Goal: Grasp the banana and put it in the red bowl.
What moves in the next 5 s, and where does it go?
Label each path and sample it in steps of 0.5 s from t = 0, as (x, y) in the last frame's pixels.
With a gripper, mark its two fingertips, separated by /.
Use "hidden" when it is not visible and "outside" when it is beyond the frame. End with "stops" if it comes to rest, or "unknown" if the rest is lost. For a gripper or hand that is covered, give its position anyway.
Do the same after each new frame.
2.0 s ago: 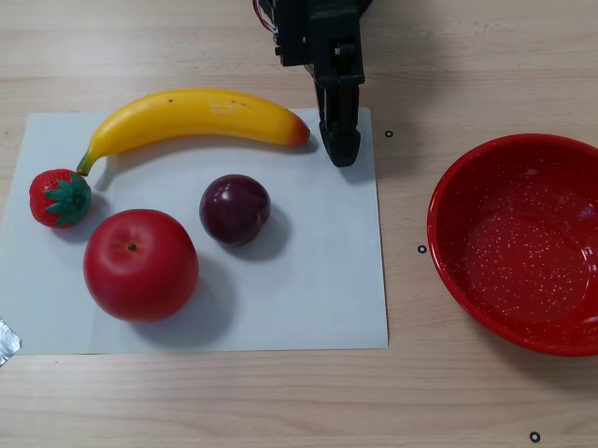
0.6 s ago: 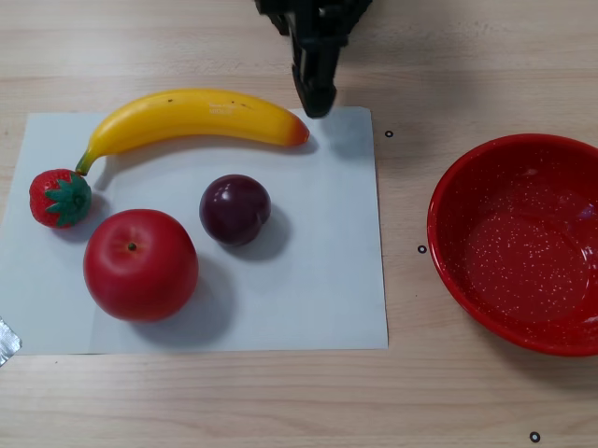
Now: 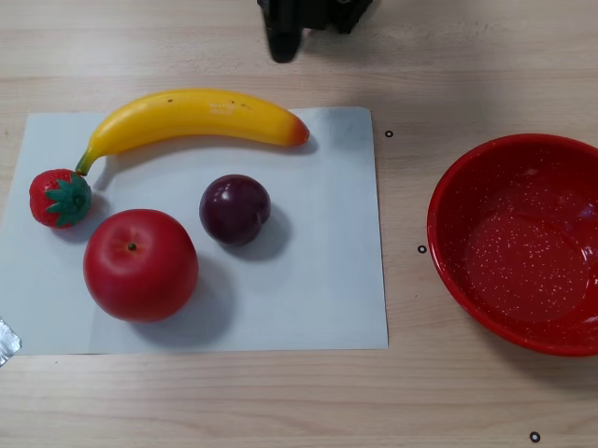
yellow banana: (194, 119) (194, 119) (194, 119) (194, 119) (194, 119) (194, 119) (180, 98) (166, 78) (155, 63) (161, 73) (258, 88)
black robot gripper: (282, 56)/(284, 62) (242, 67)/(240, 74) (202, 78)/(196, 87) (206, 83)/(201, 111) (209, 87)/(206, 135) (213, 91)/(211, 159) (202, 70)/(197, 137) (190, 49)/(184, 116) (183, 35)/(175, 102) (190, 47)/(187, 119) (274, 60)/(289, 135)

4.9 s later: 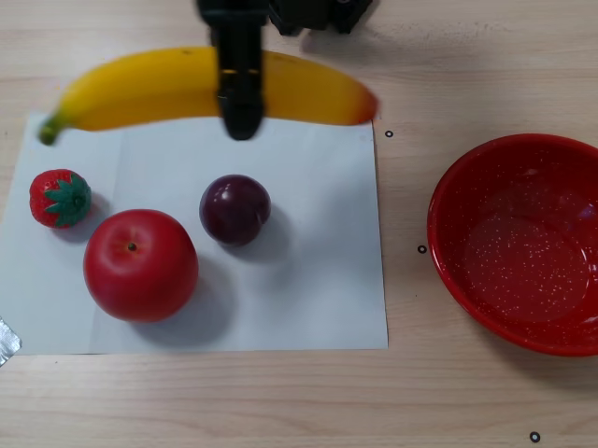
yellow banana: (211, 88) (444, 87) (529, 79) (540, 149) (548, 202) (560, 228) (552, 226) (554, 219) stops
black robot gripper: (236, 62)/(242, 136) (422, 54)/(476, 129) (505, 52)/(561, 113) (513, 122)/(573, 177) (518, 169)/(582, 219) (521, 175)/(586, 214) (510, 170)/(533, 188) (428, 138)/(444, 151) (375, 127)/(387, 137) (367, 147)/(377, 156) (358, 167)/(367, 175)

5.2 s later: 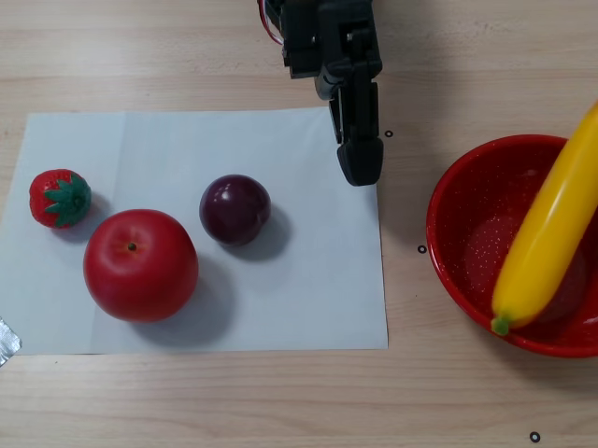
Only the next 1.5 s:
black robot gripper: (355, 175)/(363, 183) (349, 170)/(356, 177) (343, 165)/(349, 170) (338, 161)/(344, 165)

